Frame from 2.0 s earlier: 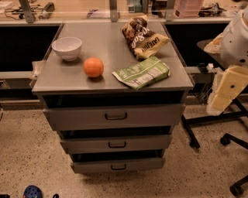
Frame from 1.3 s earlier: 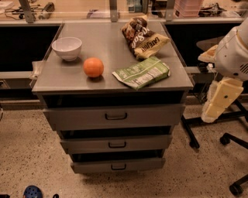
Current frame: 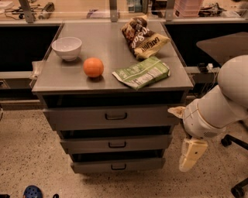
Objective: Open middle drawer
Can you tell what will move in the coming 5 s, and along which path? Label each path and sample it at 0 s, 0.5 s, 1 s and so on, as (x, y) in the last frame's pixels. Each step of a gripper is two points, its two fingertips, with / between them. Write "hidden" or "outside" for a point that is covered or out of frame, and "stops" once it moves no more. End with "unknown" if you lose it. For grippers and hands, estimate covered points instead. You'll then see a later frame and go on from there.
robot gripper: (168, 111)/(183, 170) (163, 116)/(173, 171) (156, 127)/(164, 177) (150, 134)/(160, 180) (149, 136)/(161, 177) (151, 135)/(162, 173) (153, 131)/(162, 166) (151, 129)/(158, 161) (150, 131)/(155, 157) (149, 134)/(151, 154) (146, 138)/(149, 154)

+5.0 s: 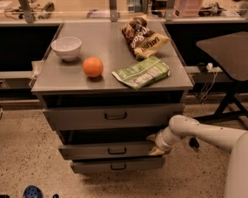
gray drawer with black handle: (116, 144) (116, 147) (116, 148) (116, 149) (116, 149) (116, 149) (116, 149) (116, 149) (117, 151) stops
robot gripper: (146, 138)/(149, 154) (146, 144)/(149, 155) (146, 146)/(149, 164) (145, 147)/(151, 172) (145, 145)/(152, 173) (144, 143)/(154, 175) (145, 146)/(152, 172) (144, 148)/(151, 177) (143, 153)/(151, 182) (143, 155)/(154, 186) (143, 150)/(157, 189)

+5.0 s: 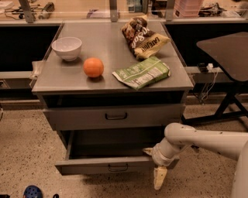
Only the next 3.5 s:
gray drawer with black handle: (117, 153) (117, 153) (117, 155) (117, 158) (117, 161) (117, 164) stops
robot gripper: (143, 150)/(157, 189) (141, 153)/(153, 189) (140, 158)/(148, 188) (139, 165)/(148, 190) (140, 174)/(150, 196) (141, 179)/(152, 196) (143, 187)/(155, 196) (147, 175)/(160, 196)

